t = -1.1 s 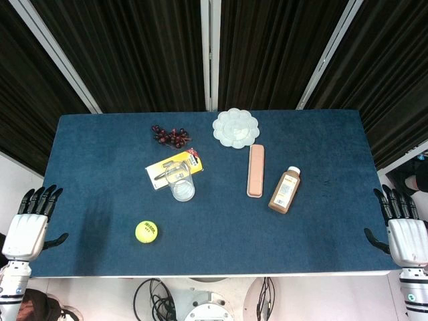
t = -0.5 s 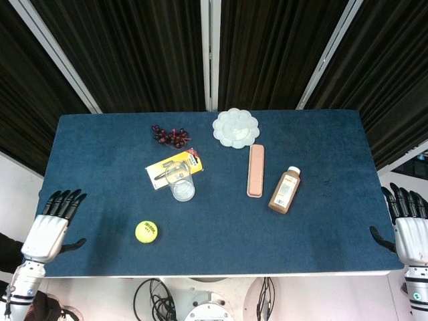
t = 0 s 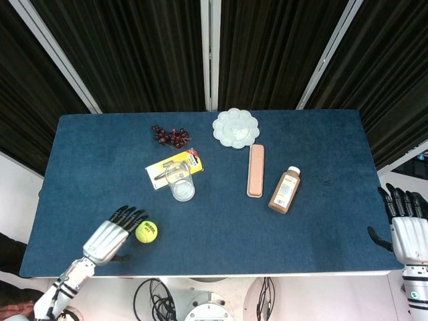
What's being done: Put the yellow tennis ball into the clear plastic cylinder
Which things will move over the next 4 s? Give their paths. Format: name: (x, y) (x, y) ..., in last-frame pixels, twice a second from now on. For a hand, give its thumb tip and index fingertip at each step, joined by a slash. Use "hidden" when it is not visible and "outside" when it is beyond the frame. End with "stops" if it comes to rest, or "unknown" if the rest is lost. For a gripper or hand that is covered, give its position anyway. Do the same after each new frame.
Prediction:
yellow tennis ball: (146, 231) (146, 231) (140, 237) (132, 217) (146, 174) (177, 167) (174, 167) (177, 184) (180, 187)
left robot hand: (128, 257)/(148, 216) (142, 254)/(164, 217) (143, 250)/(153, 231) (140, 229)/(146, 211) (159, 185)/(159, 167) (189, 178)/(190, 160) (185, 177)/(187, 158) (173, 176)/(174, 143) (108, 211)/(111, 170)
right robot hand: (368, 227)/(379, 187) (377, 227)/(389, 187) (376, 227)/(388, 187) (375, 226)/(387, 187) (373, 226)/(385, 186) (374, 225)/(387, 186) (376, 225)/(389, 185) (379, 225)/(392, 185) (379, 230)/(390, 190)

